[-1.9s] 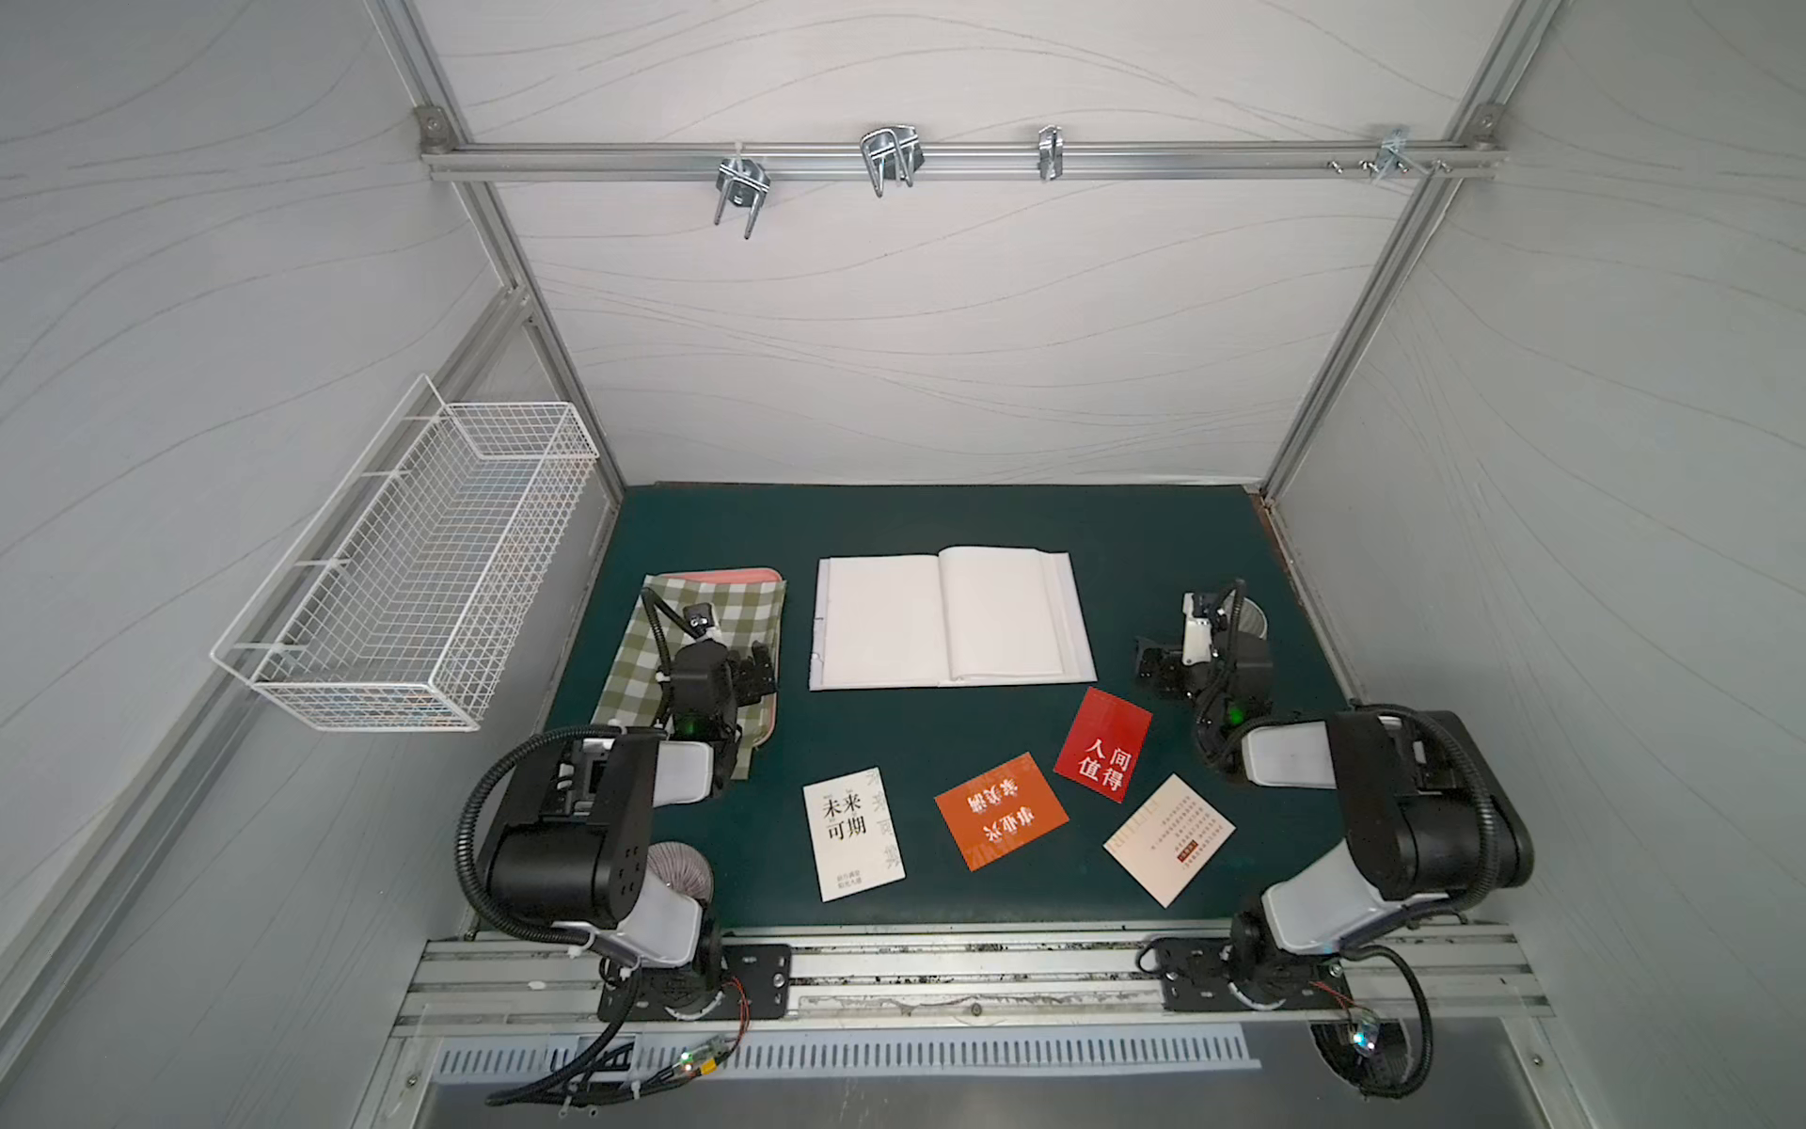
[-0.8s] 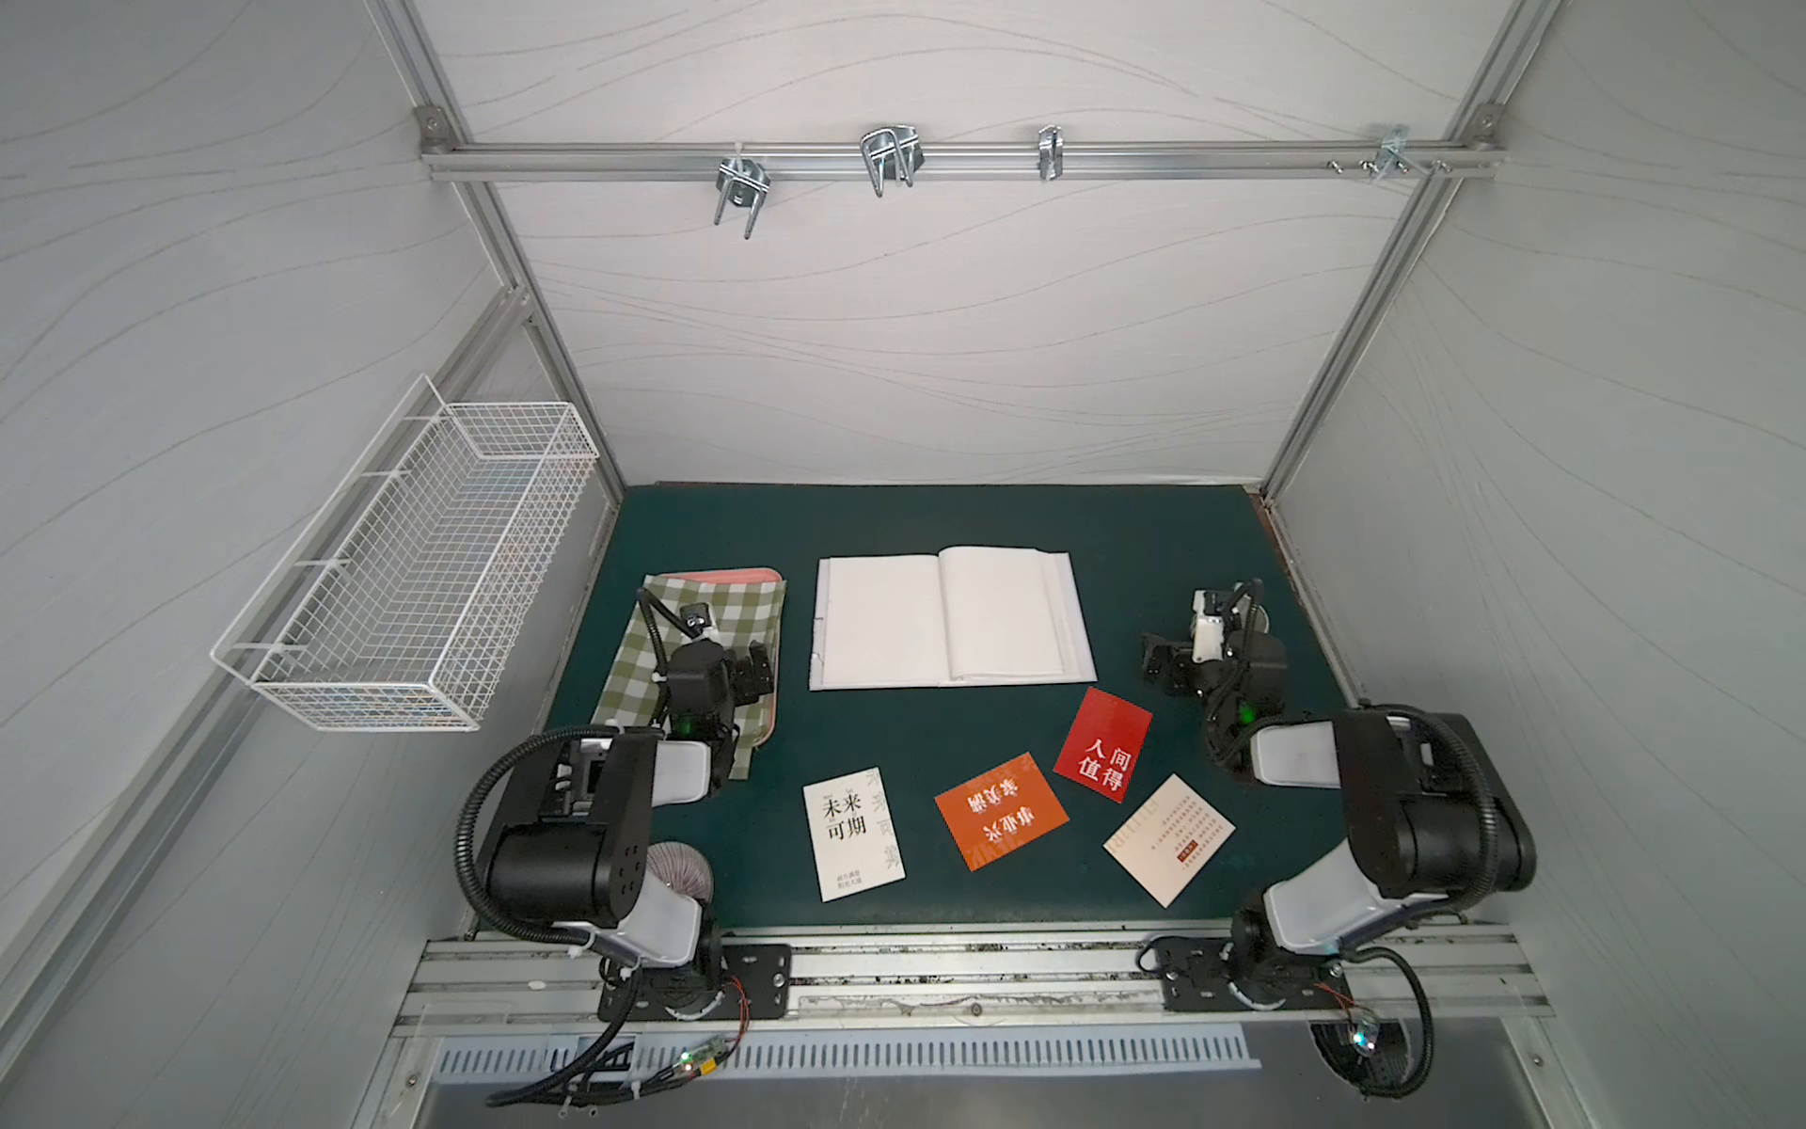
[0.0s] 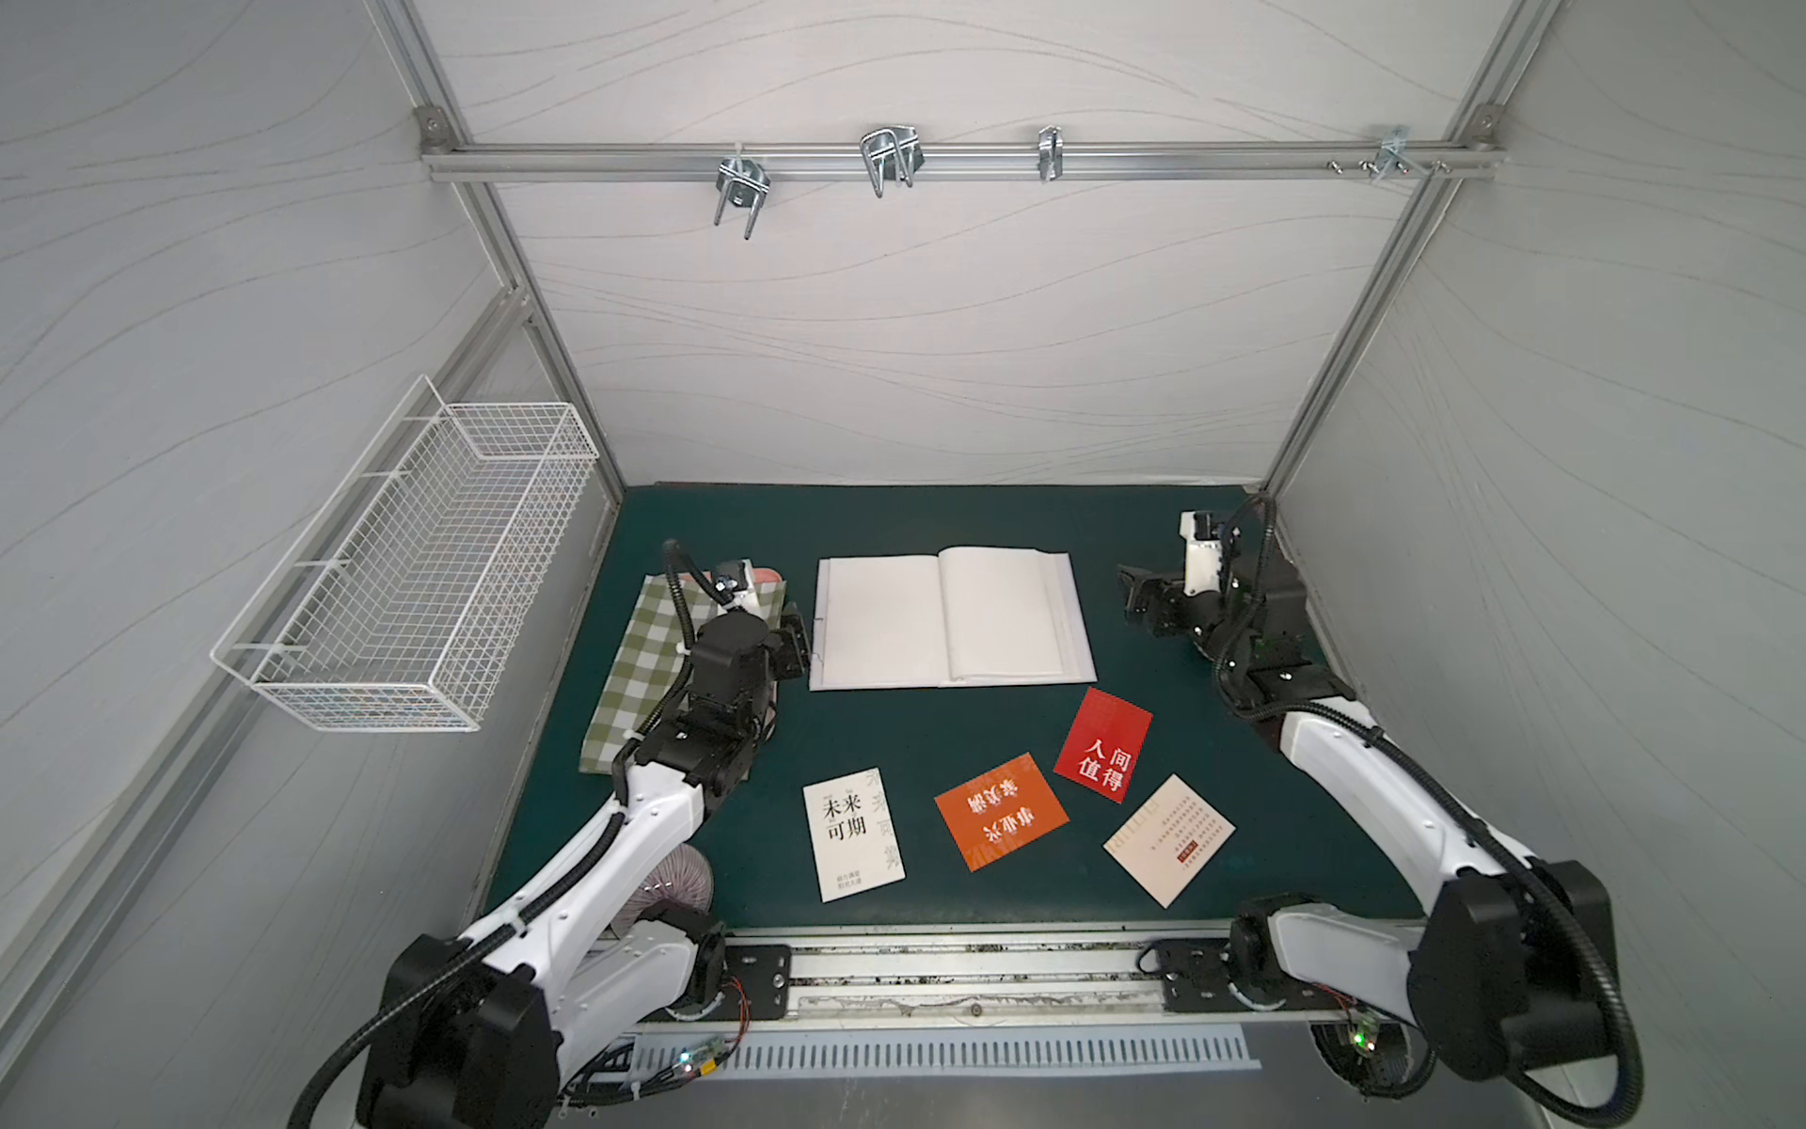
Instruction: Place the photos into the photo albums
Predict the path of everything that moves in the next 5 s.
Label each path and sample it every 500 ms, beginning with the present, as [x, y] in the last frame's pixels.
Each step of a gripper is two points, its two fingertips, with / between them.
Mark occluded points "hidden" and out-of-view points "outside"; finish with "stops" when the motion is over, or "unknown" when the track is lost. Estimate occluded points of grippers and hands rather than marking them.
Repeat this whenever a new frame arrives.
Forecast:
robot's left gripper: [738, 612]/[789, 604] [873, 692]/[907, 701] [890, 797]/[904, 800] [926, 816]/[931, 817] [944, 829]/[951, 830] [950, 847]/[958, 847] [953, 851]/[961, 851] [954, 850]/[963, 851] [954, 834]/[962, 835] stops
robot's right gripper: [1119, 570]/[1178, 565] [1046, 669]/[1086, 663] [1061, 779]/[1089, 778] [1051, 792]/[1078, 797] [1043, 778]/[1067, 785] [1035, 779]/[1059, 786] [1033, 786]/[1056, 793] [1029, 789]/[1049, 798] [1041, 783]/[1062, 788] [1030, 781]/[1053, 784] [1025, 783]/[1046, 787]

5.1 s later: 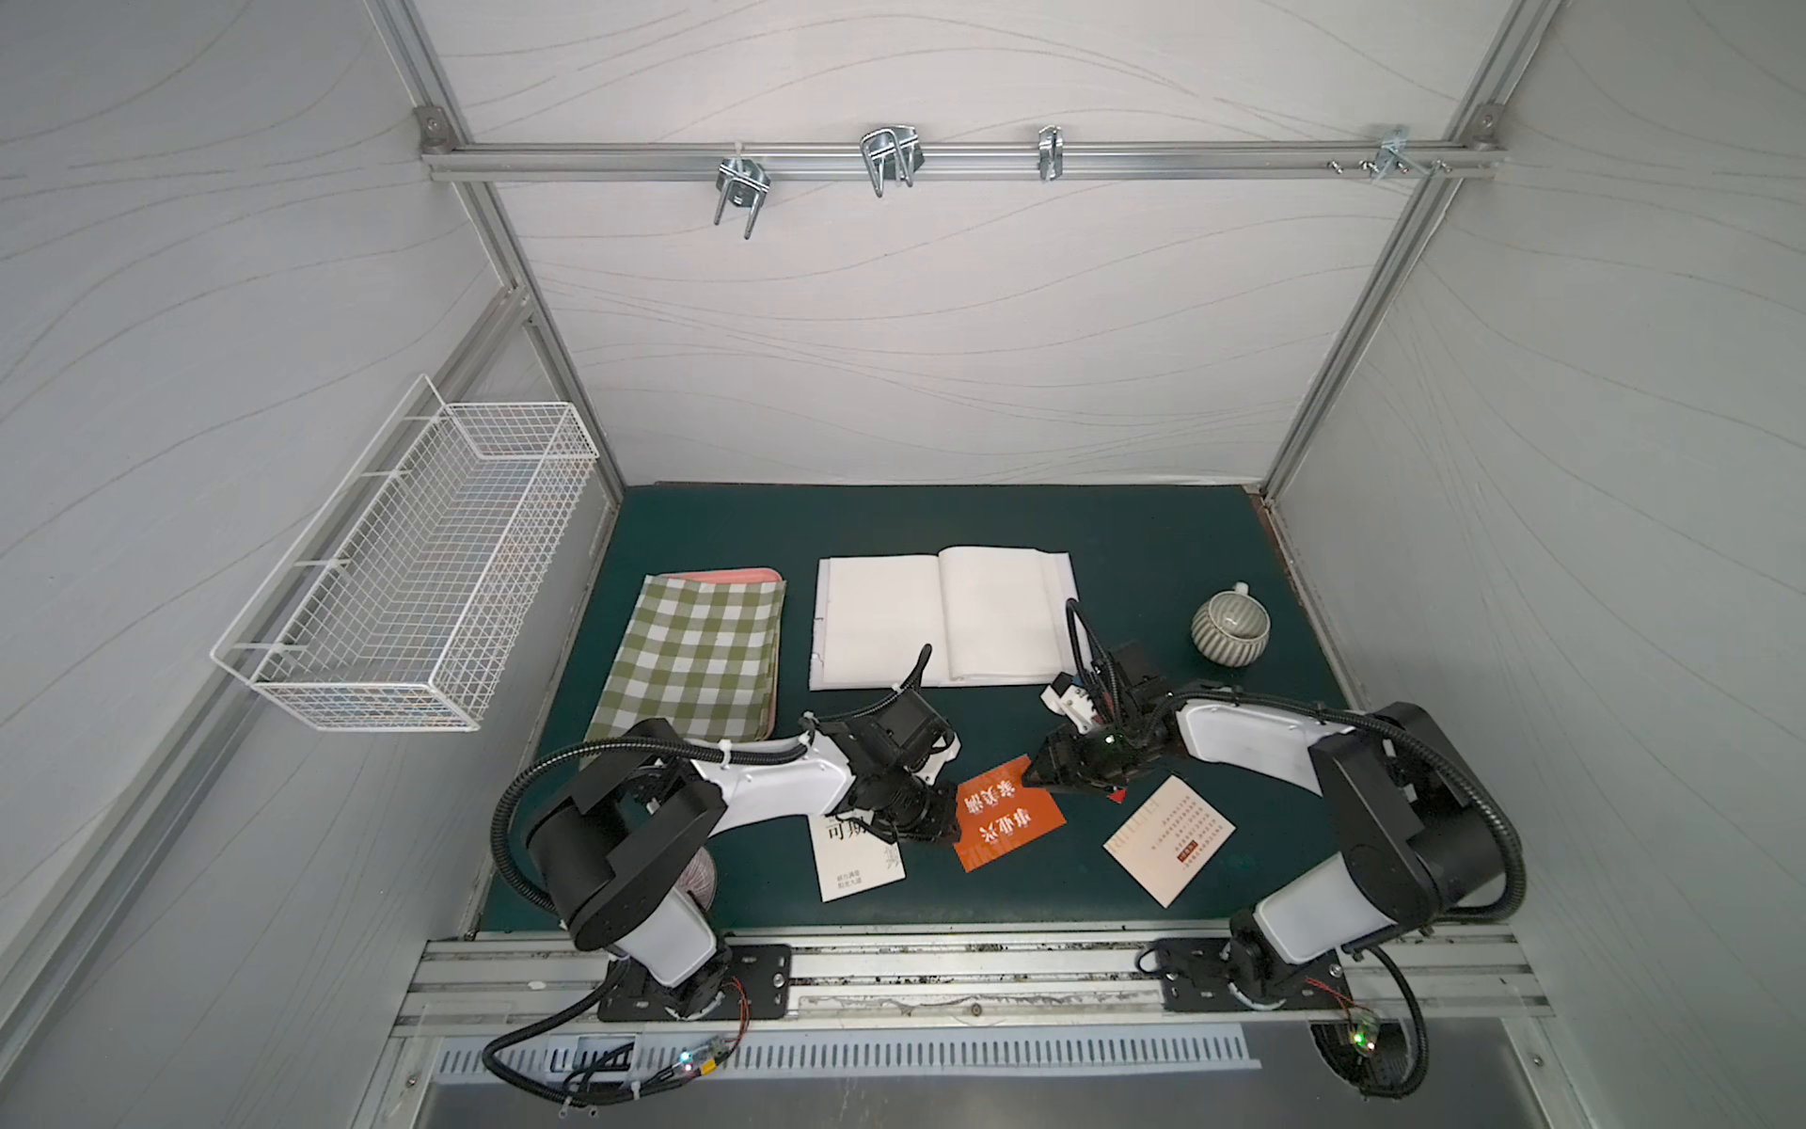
robot's right gripper: [1024, 783]/[1045, 787] [1029, 785]/[1049, 794] [1054, 797]/[1077, 805] [1055, 804]/[1079, 812] [1051, 805]/[1074, 814] [1044, 802]/[1066, 812] [1049, 812]/[1072, 823] [1042, 813]/[1066, 826] [1054, 818]/[1082, 834] [1040, 809]/[1068, 829] [1040, 807]/[1067, 829]

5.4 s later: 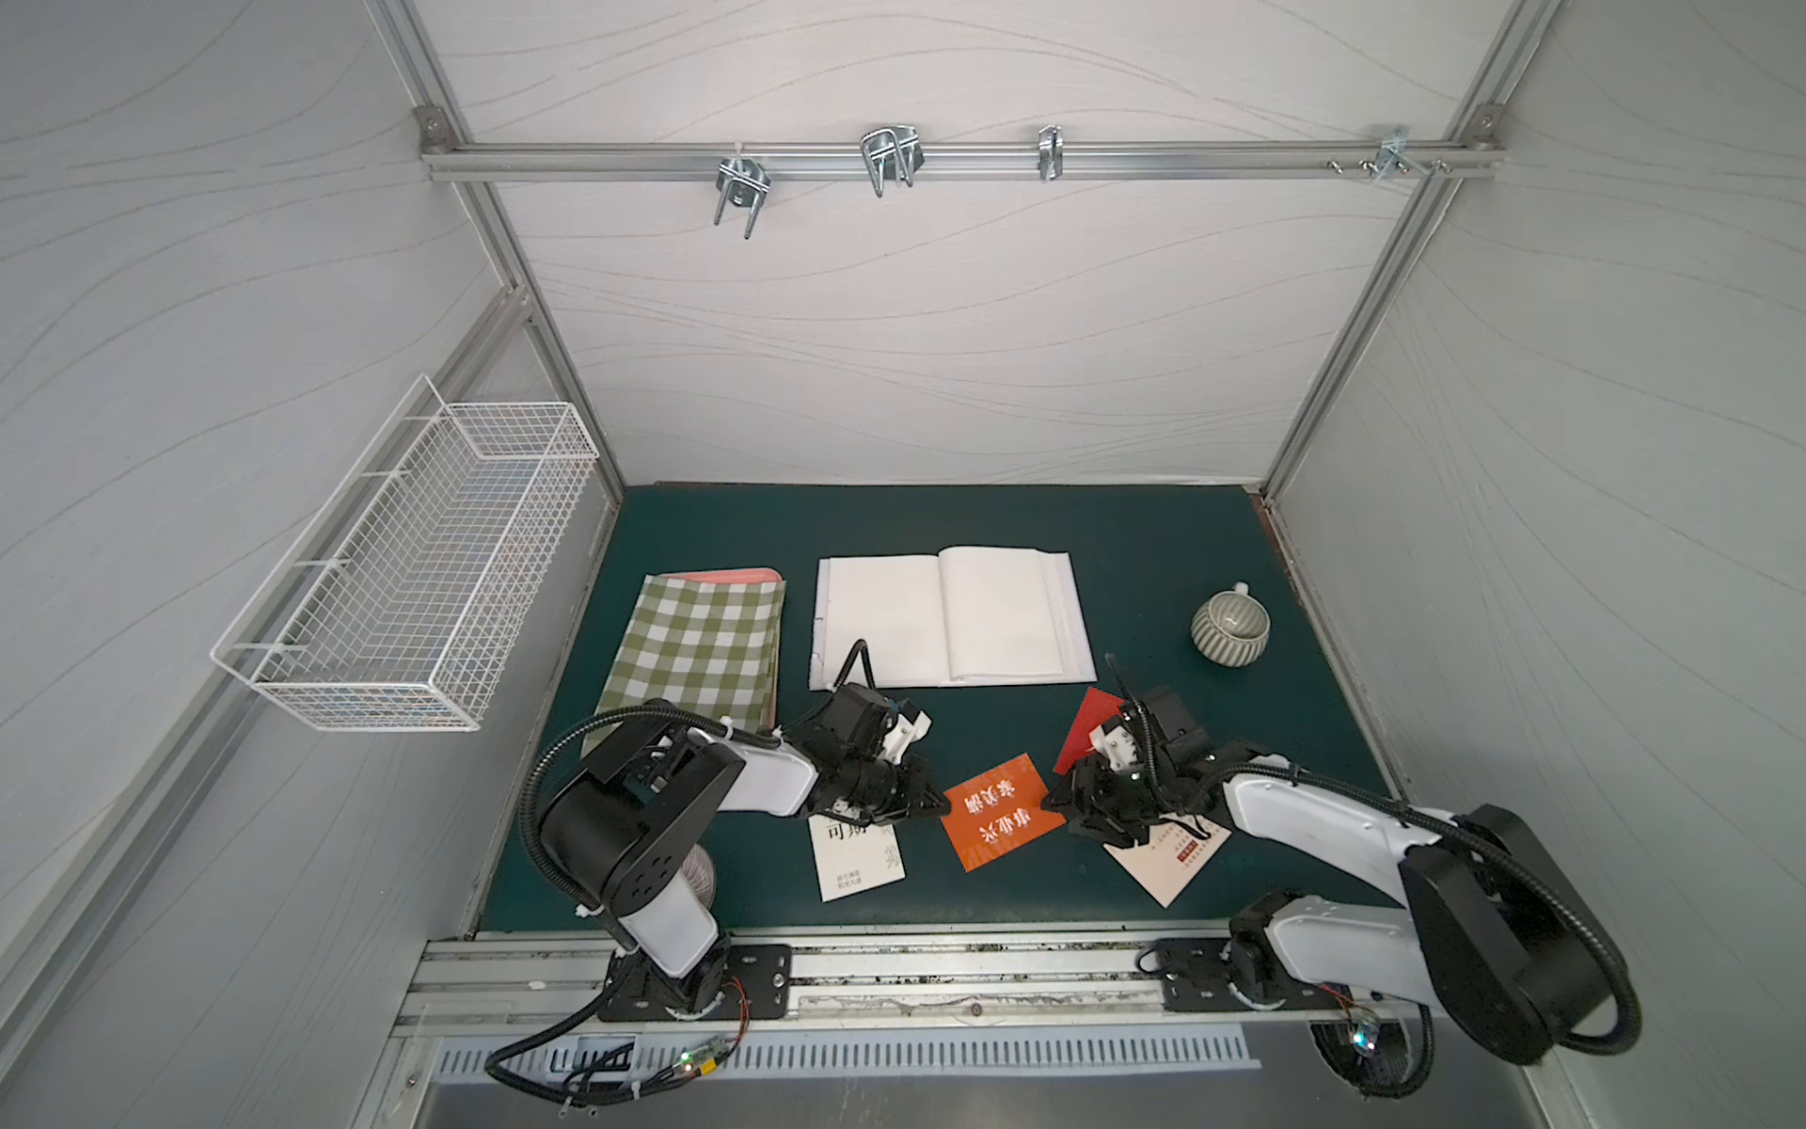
robot's right gripper: [1046, 809]/[1072, 830] [1040, 807]/[1066, 831] [1011, 790]/[1032, 811] [1071, 801]/[1103, 817] [1033, 798]/[1064, 809] [1019, 775]/[1045, 784] [1030, 778]/[1058, 782] [1006, 766]/[1031, 771] [994, 779]/[1012, 787] [1000, 808]/[1019, 820] [1008, 770]/[1019, 777]

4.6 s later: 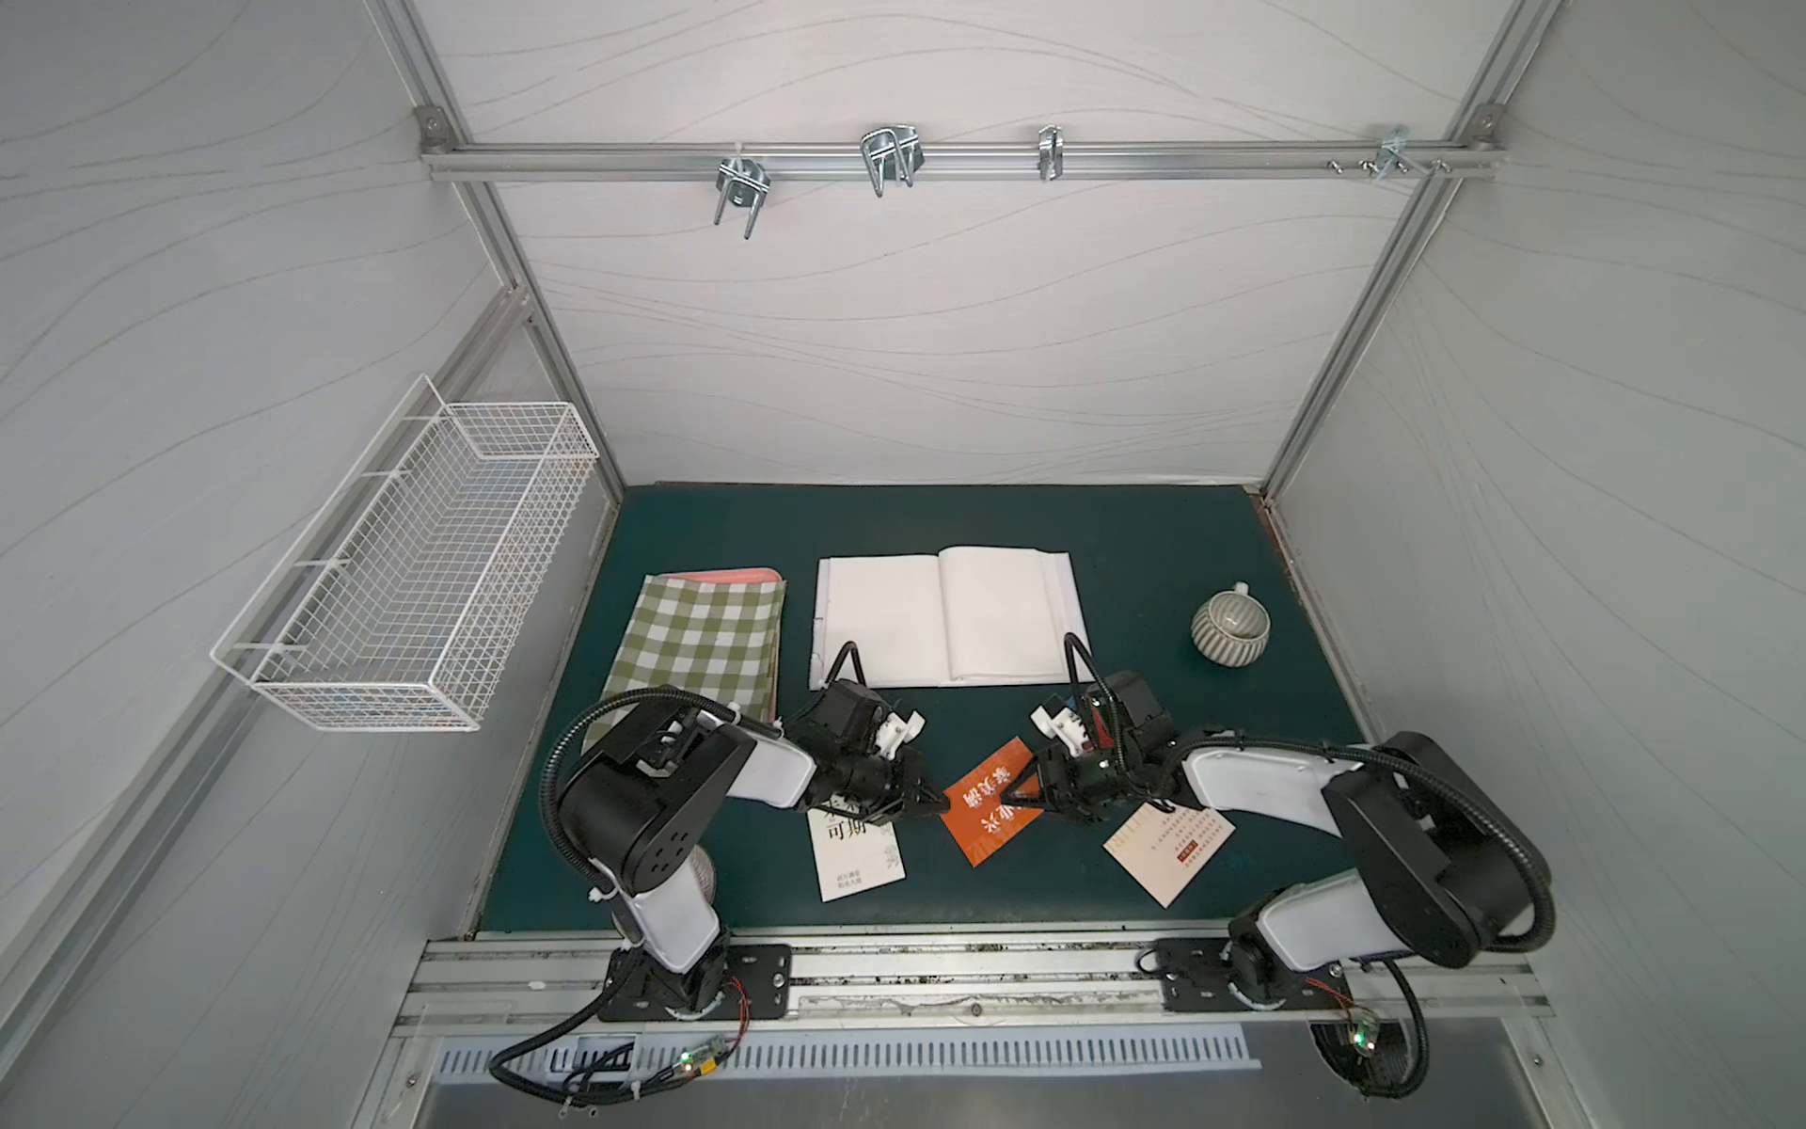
orange card with white characters: [990, 802] [993, 793] [999, 734] [1005, 672] [1010, 610] [993, 615] [979, 638] stops
robot's left gripper: [944, 808]/[945, 808] [945, 808]/[945, 807] [918, 753]/[935, 749] [869, 616]/[888, 611] [833, 624]/[841, 621] [836, 645]/[843, 642] stops
robot's right gripper: [1004, 799]/[1023, 810] [1008, 772]/[1015, 776] [1019, 722]/[1019, 722] [1035, 637]/[1035, 637] [1023, 607]/[1023, 607] [1008, 612]/[1008, 612] [997, 636]/[997, 636] [1005, 631]/[1005, 631] [995, 622]/[995, 622] [999, 631]/[999, 631] [996, 638]/[996, 638]

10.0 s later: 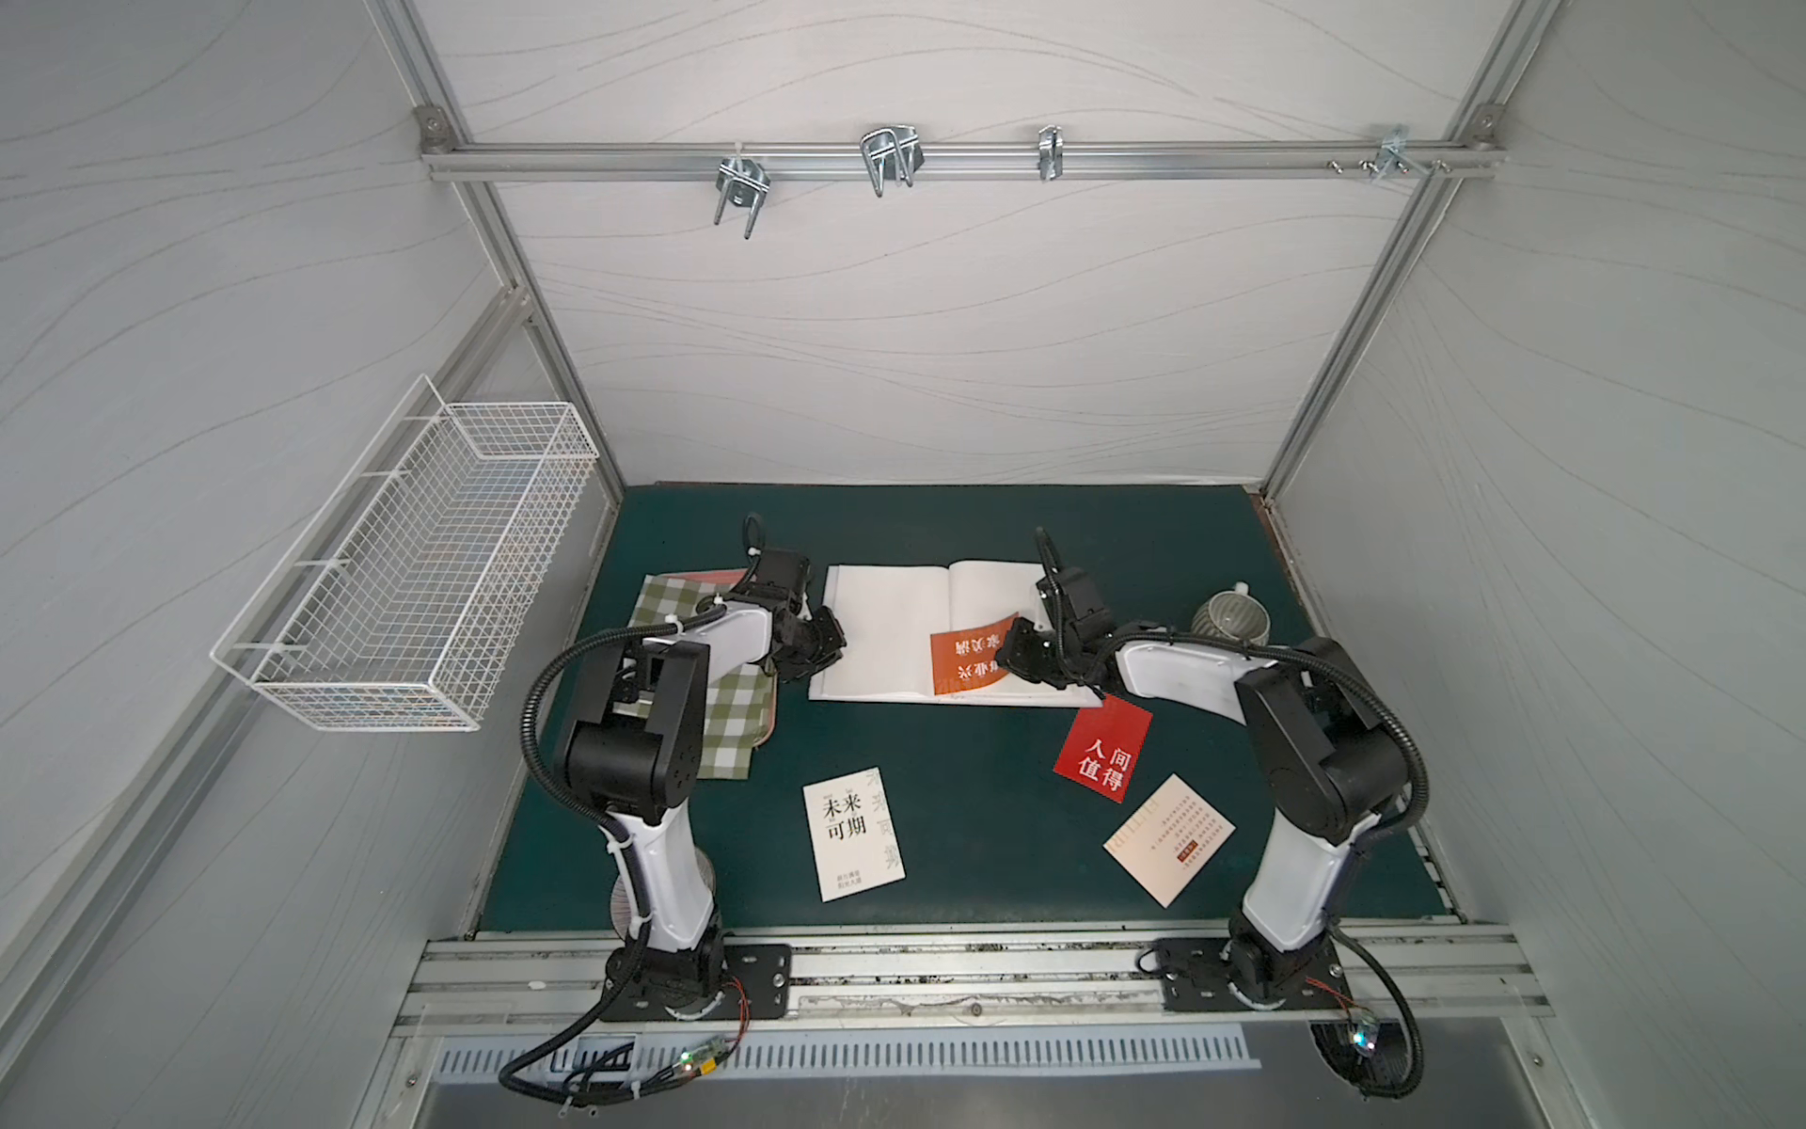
orange card with white characters: [976, 655] [971, 655] [948, 658] [948, 658] [940, 658] [913, 658] [897, 660] stops
robot's right gripper: [997, 656]/[997, 656] [991, 656]/[991, 656] [967, 658]/[967, 658] [978, 651]/[995, 663] [980, 653]/[982, 655] [948, 653]/[949, 654] [937, 660]/[945, 664] [945, 655]/[951, 657] [935, 654]/[950, 660] [928, 658]/[949, 664] [920, 661]/[940, 667]

